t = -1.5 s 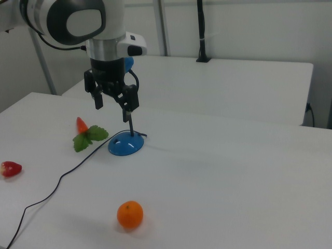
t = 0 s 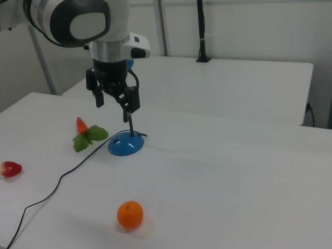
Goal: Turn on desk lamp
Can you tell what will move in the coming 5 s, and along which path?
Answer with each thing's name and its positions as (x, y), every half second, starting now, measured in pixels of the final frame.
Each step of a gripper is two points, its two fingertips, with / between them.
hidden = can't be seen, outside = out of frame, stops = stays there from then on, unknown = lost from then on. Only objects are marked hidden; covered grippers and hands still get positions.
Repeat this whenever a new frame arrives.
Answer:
gripper: (127, 120)/(102, 107) (126, 119)/(101, 105) (117, 118)/(106, 111) (105, 114)/(105, 114) (101, 117)/(101, 117) (96, 121)/(96, 121) (93, 127)/(93, 127) (100, 135)/(100, 134) (106, 133)/(106, 133) (113, 133)/(113, 133) (115, 134)/(115, 134)

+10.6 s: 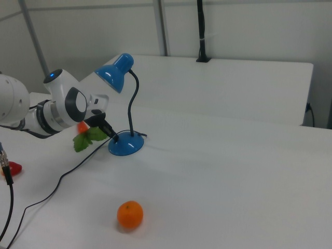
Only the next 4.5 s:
gripper: (117, 138)/(117, 138) (116, 138)/(116, 138) (117, 138)/(117, 138) (118, 137)/(118, 137) (116, 139)/(116, 138) (109, 137)/(109, 137) (95, 139)/(95, 139) (93, 129)/(92, 129) (107, 121)/(90, 115) (114, 117)/(90, 109)

